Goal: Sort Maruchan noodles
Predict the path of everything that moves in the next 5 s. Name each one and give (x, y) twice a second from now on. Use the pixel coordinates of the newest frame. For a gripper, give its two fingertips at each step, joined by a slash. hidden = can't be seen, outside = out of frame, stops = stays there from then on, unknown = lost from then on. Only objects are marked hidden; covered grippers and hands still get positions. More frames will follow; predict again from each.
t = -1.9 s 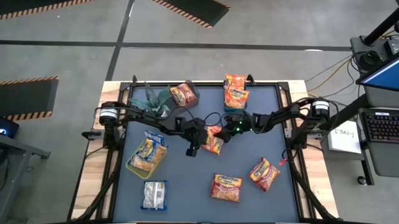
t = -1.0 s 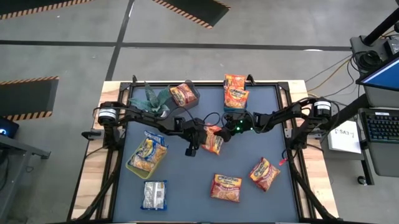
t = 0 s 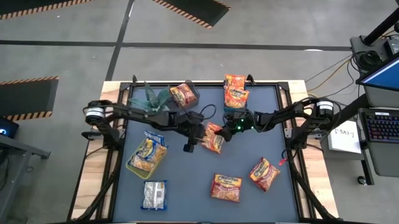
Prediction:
orange noodle packet: (213, 138) (219, 123) (232, 105) (236, 98) stops
robot's left gripper: (206, 136)/(205, 141) (200, 130)/(199, 135) stops
robot's right gripper: (215, 132)/(216, 131) (221, 120)/(222, 117) (232, 102)/(233, 99) (238, 95)/(239, 91) (234, 101)/(235, 97) (233, 103)/(234, 99) (235, 98)/(237, 92) (233, 102)/(235, 96) (233, 133)/(233, 131) (240, 159)/(241, 158) (273, 177)/(275, 175)

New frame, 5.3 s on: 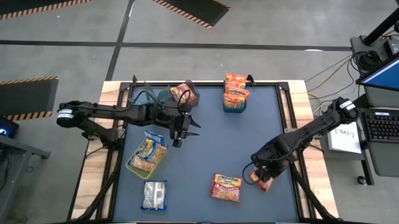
dark red noodle packet: (264, 175) (248, 164) (228, 146) (224, 142) (225, 142) (225, 142) (224, 142) (223, 143) (222, 144) (221, 145) (214, 138)
robot's left gripper: (201, 128)/(199, 134) (201, 128)/(199, 134) (201, 128)/(199, 134) (204, 135)/(203, 140) (213, 141)/(212, 146) (214, 144)/(213, 146) (212, 146)/(212, 148) (212, 146)/(212, 148) (212, 146)/(212, 148) (211, 145)/(211, 147) (202, 133)/(201, 134)
robot's right gripper: (275, 179)/(277, 178) (254, 169)/(256, 168) (236, 139)/(237, 137) (233, 136)/(233, 134) (234, 131)/(236, 130) (234, 136)/(237, 133) (232, 135)/(237, 131) (226, 140)/(229, 137) (221, 141)/(222, 139) (221, 139)/(221, 138) (216, 132)/(217, 131)

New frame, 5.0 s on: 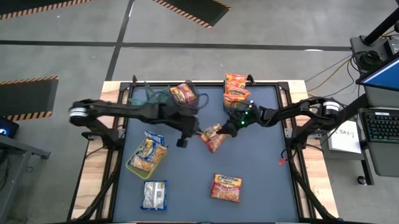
dark red noodle packet: (214, 138) (203, 117) (196, 99) (188, 89) (181, 91) (178, 95) stops
robot's left gripper: (202, 133)/(201, 134) (191, 122)/(190, 124) (183, 106)/(184, 108) (178, 100)/(179, 102) (177, 100)/(177, 101) (176, 98)/(176, 100) (176, 98)/(176, 100) (176, 98)/(176, 100) (176, 98)/(176, 100) (176, 98)/(177, 100) (175, 102)/(176, 103)
robot's right gripper: (216, 132)/(217, 131) (207, 114)/(208, 111) (202, 86)/(204, 83) (189, 87)/(191, 84) (185, 88)/(187, 85) (179, 93)/(181, 90) (177, 96)/(180, 92) (179, 93)/(181, 90) (187, 94)/(187, 93) (172, 99)/(172, 99) (186, 113)/(186, 113)

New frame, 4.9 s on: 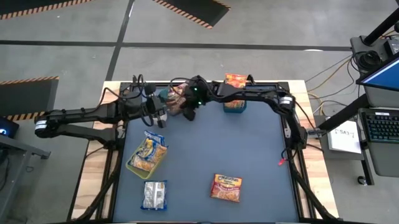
blue and white noodle packet: (154, 195) (154, 195) (154, 195) (154, 195) (154, 195) (154, 195) (155, 193) hidden (175, 173) (154, 156) (146, 156)
robot's left gripper: (175, 100)/(176, 102) (179, 109)/(179, 110) (183, 147)/(183, 149) (164, 178)/(164, 180) (164, 179)/(164, 185) (163, 179)/(164, 187) (164, 186)/(164, 189) (179, 178)/(179, 178) (177, 172)/(177, 172) (154, 150)/(154, 150) (136, 151)/(136, 151)
robot's right gripper: (179, 107)/(179, 107) (211, 145)/(211, 144) (230, 171)/(230, 171) (232, 166)/(232, 165) (233, 165)/(233, 165) (232, 166)/(232, 166) (232, 166)/(232, 166) (232, 166)/(232, 166) (230, 165)/(230, 165) (230, 165)/(230, 164) (229, 162)/(229, 162)

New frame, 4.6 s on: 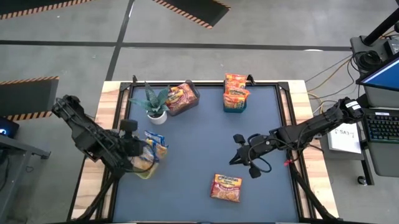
blue and white noodle packet: (148, 151) (145, 157) (143, 161) stops
robot's left gripper: (145, 145)/(145, 145) (132, 152)/(132, 152) (142, 158)/(142, 158) (147, 158)/(147, 159) (149, 147)/(149, 151) (150, 148)/(150, 156) (147, 152)/(147, 158) (144, 148)/(144, 151) (142, 149)/(143, 153) (139, 150)/(142, 157) (140, 152)/(142, 156)

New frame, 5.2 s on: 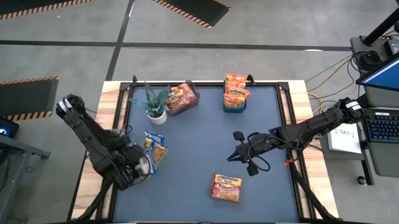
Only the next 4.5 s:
robot's left gripper: (141, 153)/(142, 155) (141, 153)/(141, 153) (141, 153)/(141, 153) (154, 167)/(154, 167) (147, 174)/(147, 174) (145, 176)/(145, 176) (150, 163)/(150, 163) (147, 162)/(147, 162) (158, 160)/(158, 160) (173, 168)/(173, 168)
robot's right gripper: (228, 161)/(228, 161) (227, 161)/(227, 161) (227, 161)/(227, 161) (228, 161)/(228, 161) (227, 161)/(227, 161) (227, 161)/(227, 161) (227, 161)/(227, 161) (227, 161)/(227, 161) (227, 161)/(226, 161) (221, 168)/(221, 168)

